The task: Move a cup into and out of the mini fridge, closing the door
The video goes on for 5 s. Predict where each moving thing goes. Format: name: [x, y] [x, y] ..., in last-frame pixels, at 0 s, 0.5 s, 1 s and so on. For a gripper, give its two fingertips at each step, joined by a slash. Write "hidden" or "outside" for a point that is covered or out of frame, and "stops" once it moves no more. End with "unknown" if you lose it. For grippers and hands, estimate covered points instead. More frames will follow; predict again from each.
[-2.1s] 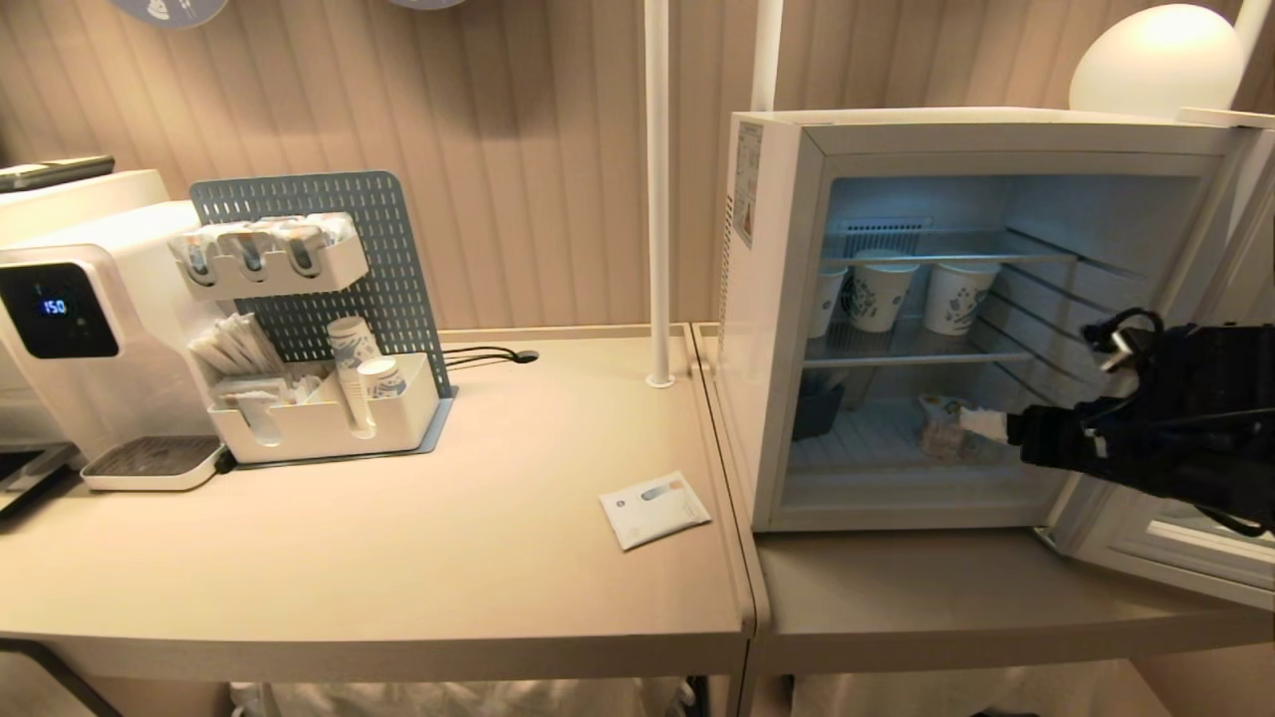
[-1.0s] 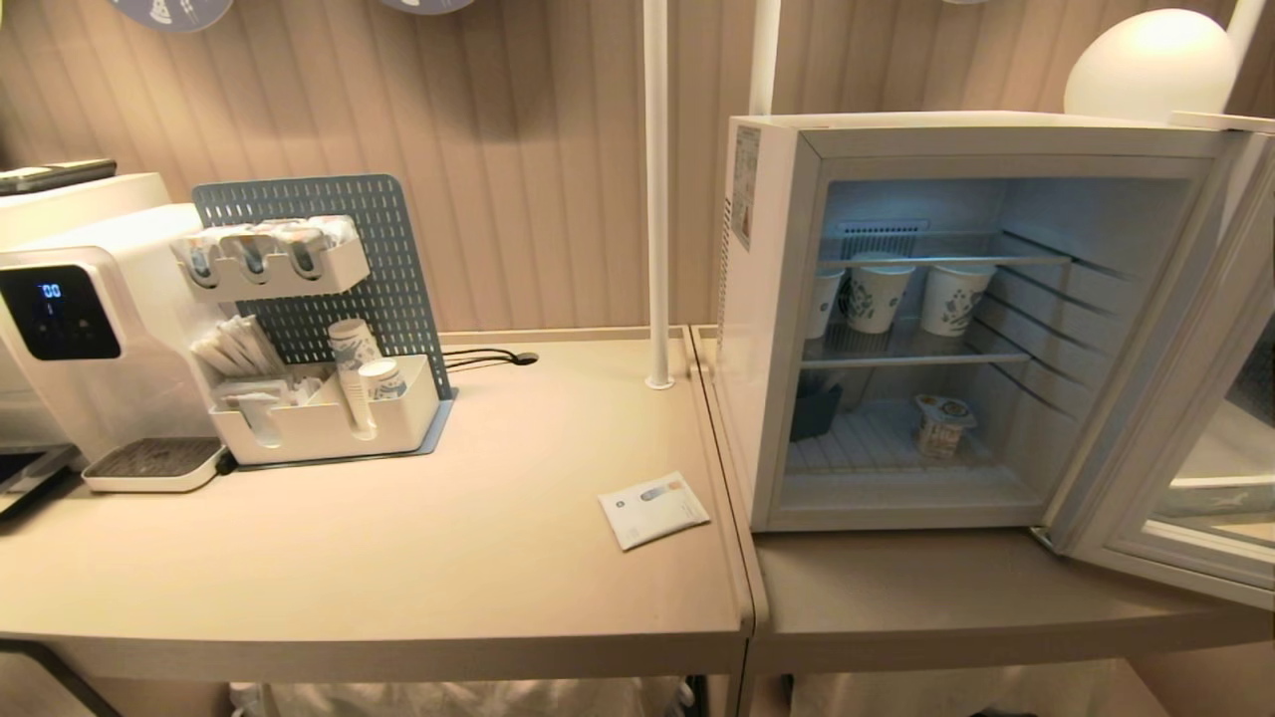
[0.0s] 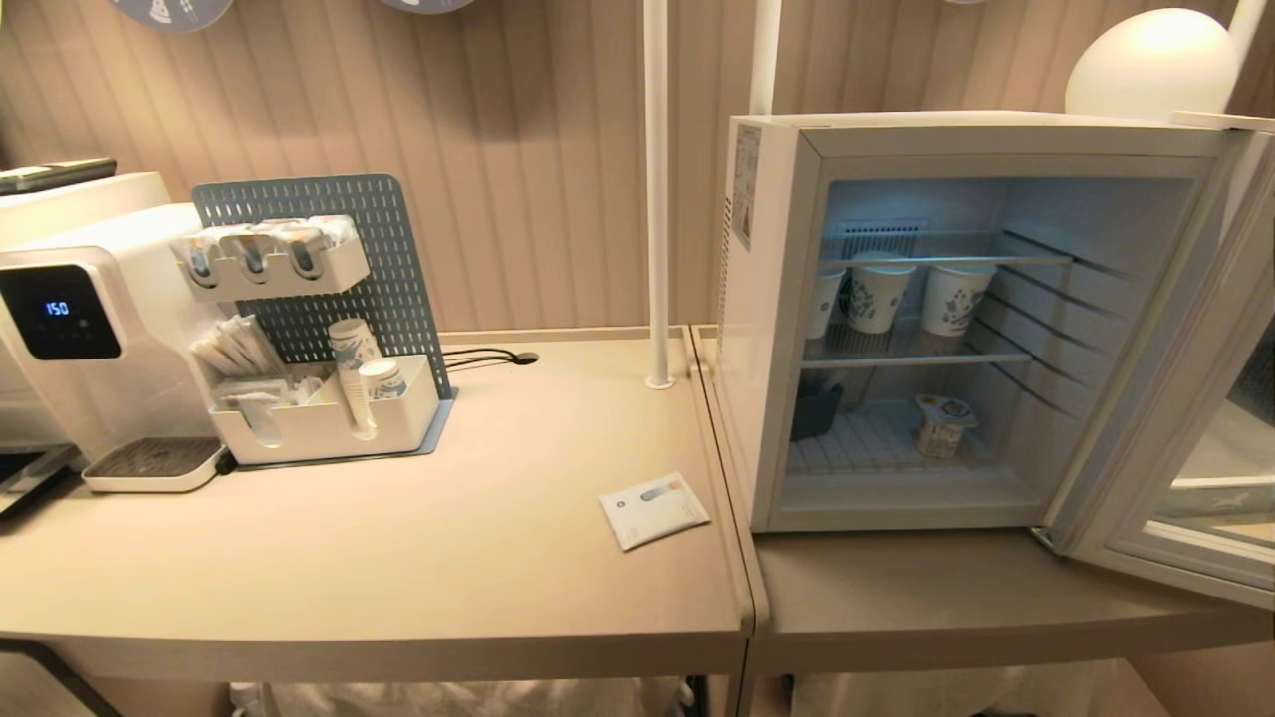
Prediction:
mini fridge glass door: [1229, 376] [1229, 376] [1219, 377] [1179, 380] [1134, 384] [1087, 388] [1012, 391] [958, 391] [935, 380] [924, 368] [924, 368]

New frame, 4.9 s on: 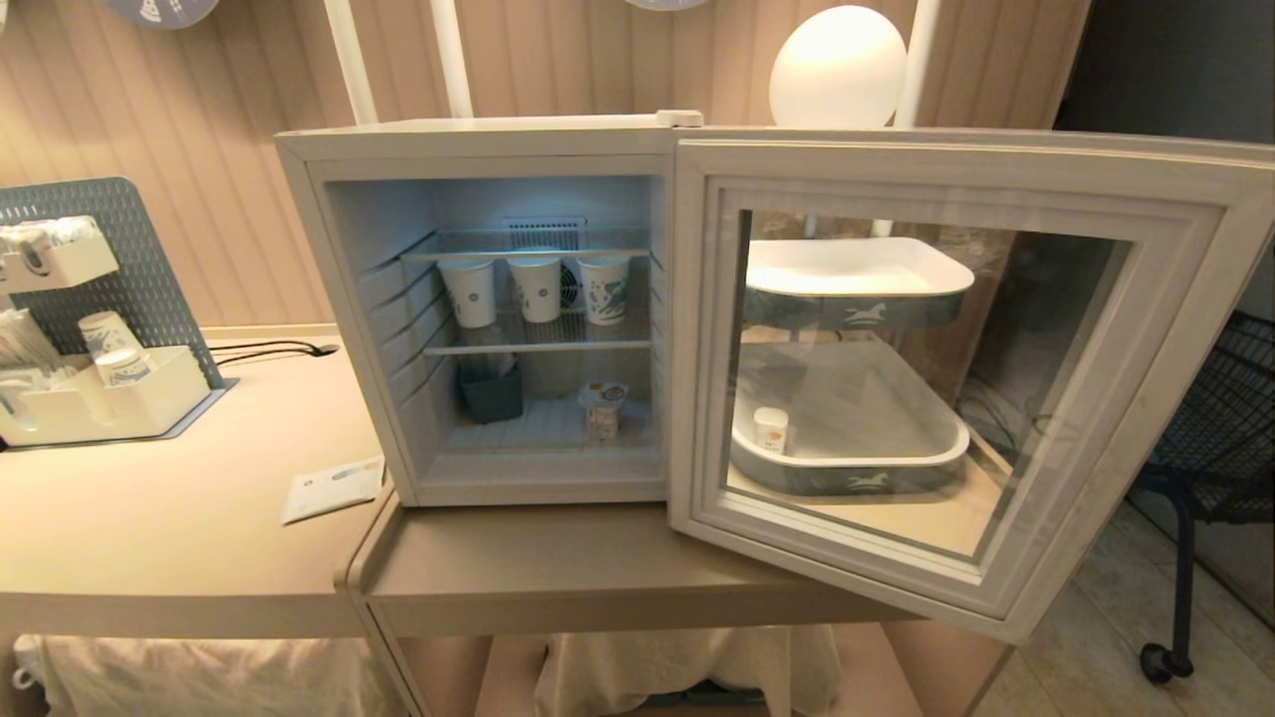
mini fridge glass door: [924, 368] [924, 368] [924, 368] [924, 368] [927, 371] [933, 382] [917, 417] [755, 425] [474, 414] [490, 337] [490, 337]
robot's right gripper: outside outside outside [1128, 339]/[1128, 342] [1010, 378]/[1010, 380] [977, 397]/[978, 399] [927, 411]/[929, 413] [804, 368]/[806, 369] [627, 273]/[631, 274] [541, 328]/[544, 328] [682, 203]/[686, 203]

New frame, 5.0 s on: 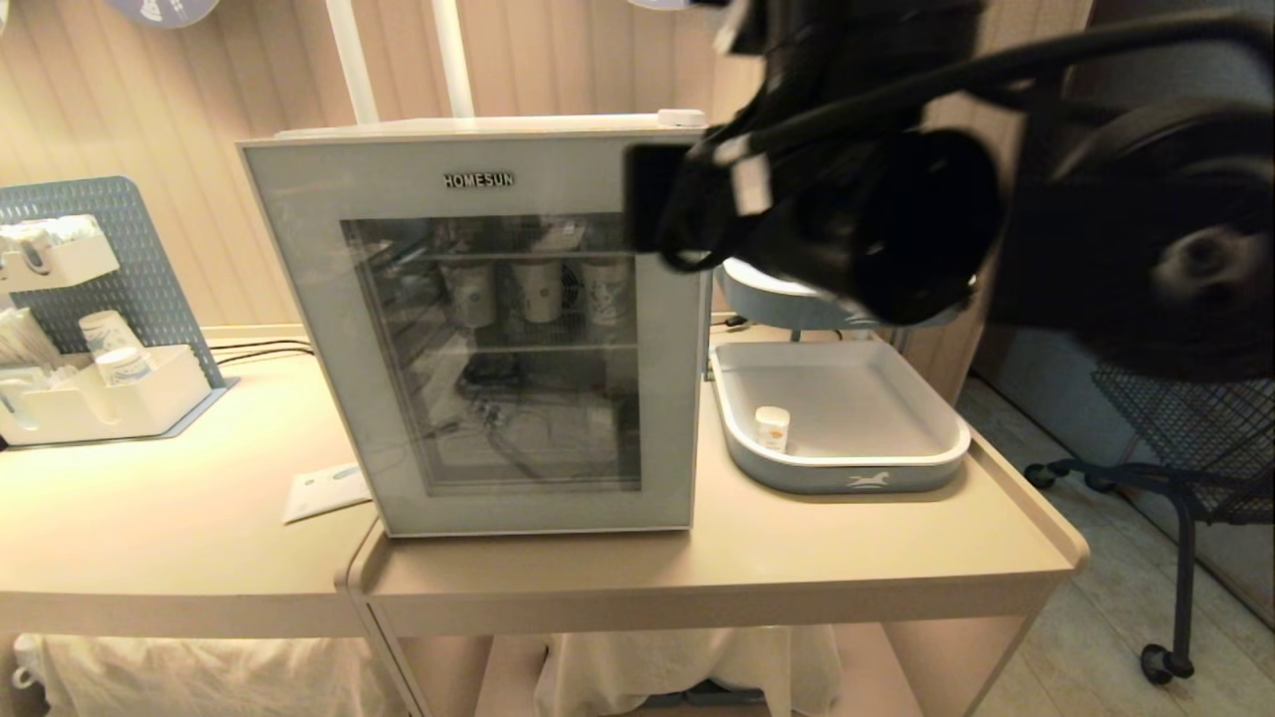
mini fridge glass door: [490, 337] [490, 337] [490, 337] [490, 337] [500, 336] [579, 332] [661, 330] [673, 329] stops
robot's left gripper: outside outside outside outside outside outside outside outside outside outside [185, 262]/[190, 261]
robot's right gripper: [682, 203]/[686, 203] outside outside outside outside stops

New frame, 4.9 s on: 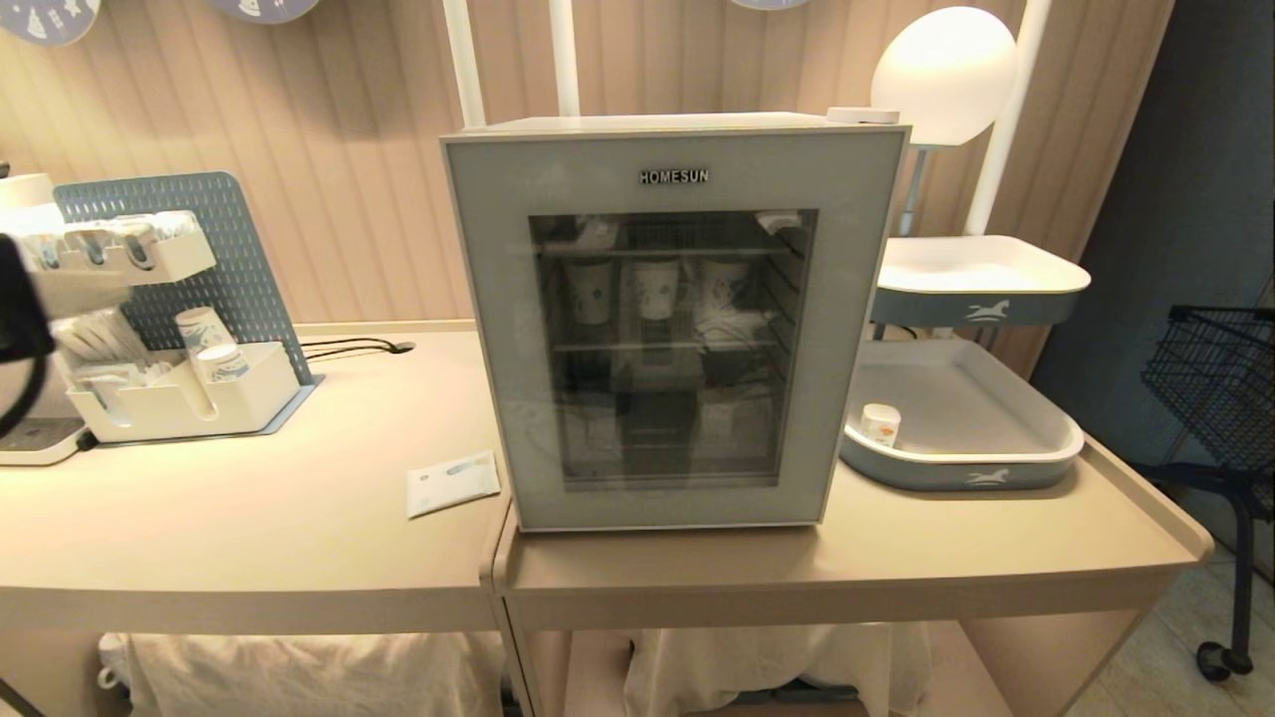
mini fridge glass door: [673, 329] [673, 329] [673, 329] [673, 329] [673, 329] [673, 329] [673, 329] [673, 329] [673, 329] [671, 342] [673, 360]
robot's left gripper: [127, 277]/[133, 276] [364, 245]/[395, 231] [425, 294]/[456, 268] [468, 295]/[489, 277] [486, 331]/[507, 324] [466, 344]/[487, 339] [448, 344]/[471, 341] [476, 352]/[501, 352] [497, 363]/[522, 361] [493, 385]/[510, 382] [450, 434]/[448, 455]

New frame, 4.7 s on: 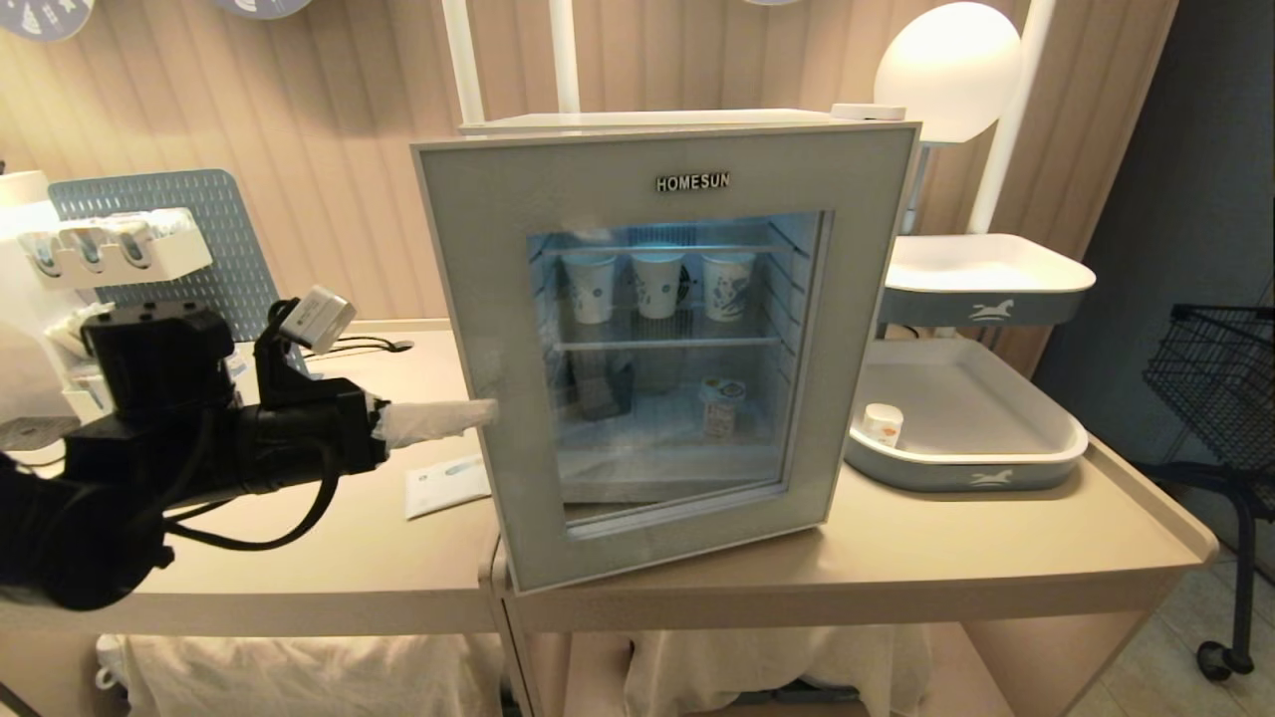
mini fridge glass door: [669, 349] [674, 366] [679, 384] [683, 389] [687, 394] [782, 431] [976, 448] [1010, 444] [1043, 441] [1071, 433] [1076, 428]
robot's left gripper: [485, 402]/[497, 403] [429, 460]/[405, 502] [388, 490]/[349, 533] [448, 427]/[450, 427] [571, 494]/[574, 495] [624, 617]/[625, 620] [631, 680]/[631, 684] [798, 621]/[800, 625] outside [1005, 713]/outside [537, 302]/[541, 302]

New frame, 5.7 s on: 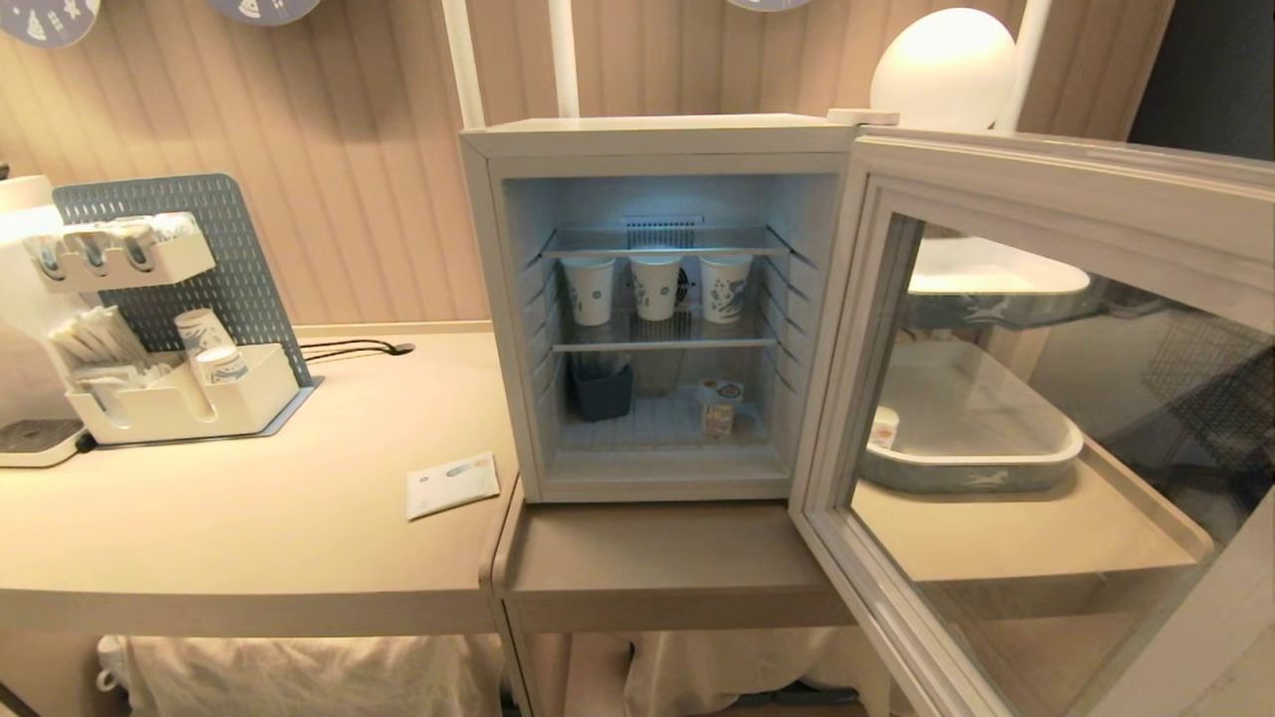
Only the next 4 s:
mini fridge glass door: [1076, 428] [1076, 428] [1044, 411] [1046, 398] [1092, 396] [1142, 391] [1161, 388] [1186, 403] [1186, 406]

